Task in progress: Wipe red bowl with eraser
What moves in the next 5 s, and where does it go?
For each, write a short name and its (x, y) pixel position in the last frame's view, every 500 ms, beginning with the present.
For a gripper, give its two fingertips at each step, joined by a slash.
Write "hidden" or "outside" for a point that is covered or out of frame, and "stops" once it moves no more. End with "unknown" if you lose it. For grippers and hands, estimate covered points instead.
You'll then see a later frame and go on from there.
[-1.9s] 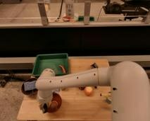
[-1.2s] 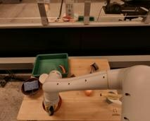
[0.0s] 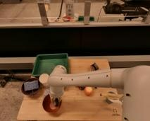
black eraser: (56, 102) (51, 102) (49, 106) (49, 109) (56, 108) (58, 104) (56, 103) (52, 103) (51, 103) stops
robot's right gripper: (56, 100)/(55, 100) (51, 100)/(50, 100) (44, 104)/(43, 104) (49, 107)/(47, 108) (56, 106)/(55, 107) (59, 102)/(58, 102) (56, 100)/(55, 100) (52, 100)/(51, 100) (50, 101)/(49, 101) stops

